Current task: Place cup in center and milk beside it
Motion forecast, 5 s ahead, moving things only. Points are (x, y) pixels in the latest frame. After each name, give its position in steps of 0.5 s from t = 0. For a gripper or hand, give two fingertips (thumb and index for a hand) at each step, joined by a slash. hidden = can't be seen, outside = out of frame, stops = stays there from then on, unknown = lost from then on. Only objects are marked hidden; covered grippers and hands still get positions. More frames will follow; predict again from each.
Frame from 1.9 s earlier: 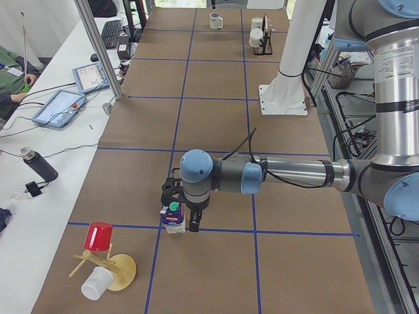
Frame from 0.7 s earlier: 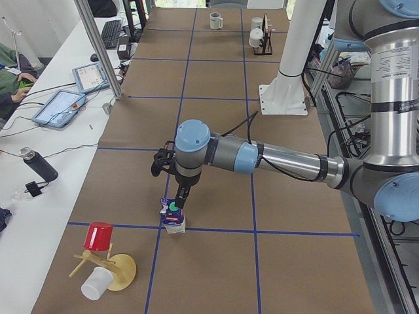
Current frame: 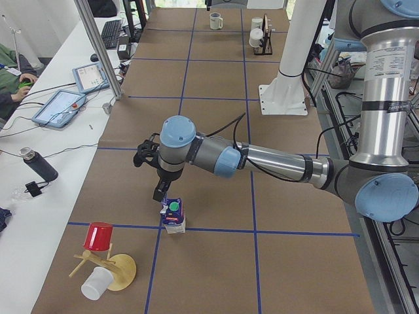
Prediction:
white mug: (215, 21) (215, 21) (215, 21) (211, 22) (205, 23) (199, 24) (198, 40) (199, 62) (206, 82) (209, 90) (210, 91)
robot's right gripper: (207, 11)/(205, 5) (213, 18)/(212, 12) (216, 21)/(215, 15) (216, 23)/(216, 20) (213, 22)/(213, 22) (203, 21)/(203, 21) (195, 35)/(195, 35) (198, 64)/(198, 64) (205, 85)/(205, 85) (210, 91)/(210, 91) (211, 92)/(211, 92)

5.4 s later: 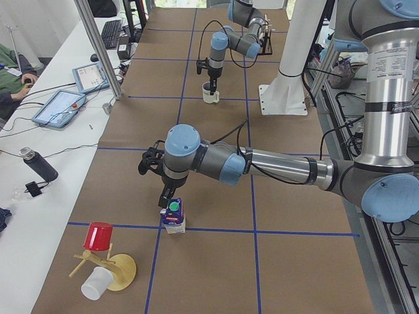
hand on the right: (23, 78)/(22, 82) (23, 78)/(22, 82) (23, 78)/(22, 83) (23, 78)/(23, 83) (24, 78)/(23, 83) (24, 78)/(23, 83) (25, 78)/(24, 82) (29, 79)/(28, 83) (32, 79)/(32, 82) stops
robot's left gripper: (165, 204)/(175, 183) (166, 204)/(176, 183) (163, 199)/(175, 179) (164, 201)/(175, 180) (164, 204)/(176, 183) (165, 215)/(174, 193) (165, 212)/(172, 190) (167, 215)/(172, 194) (164, 220)/(170, 199) (164, 221)/(171, 201) (166, 219)/(170, 205)
robot's right gripper: (210, 94)/(210, 91) (200, 86)/(200, 77) (180, 56)/(179, 48) (185, 22)/(182, 16) (203, 6)/outside (212, 7)/outside stops

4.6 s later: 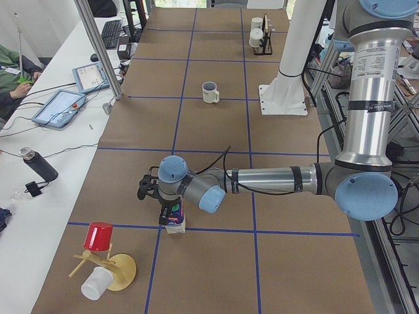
blue and white milk carton: (174, 216) (173, 213) (173, 209) (171, 180) (179, 152) (190, 124) (200, 102) (204, 100) stops
robot's left gripper: (164, 221)/(171, 201) (166, 219)/(170, 205) (165, 210)/(170, 198) (165, 182)/(168, 171) (171, 135)/(172, 126) (186, 106)/(186, 99) (197, 97)/(197, 90) (202, 94)/(202, 88) (204, 96)/(204, 87) (198, 92)/(199, 80) (180, 101)/(186, 90)

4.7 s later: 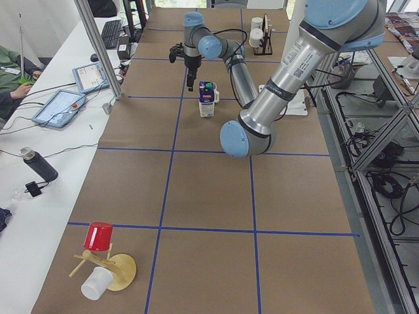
robot's left gripper: (192, 91)/(195, 80) (171, 114)/(180, 102) (157, 164)/(169, 148) (172, 206)/(183, 185) (184, 218)/(191, 195) (183, 216)/(191, 192) (188, 226)/(197, 203) (193, 240)/(202, 216) stops

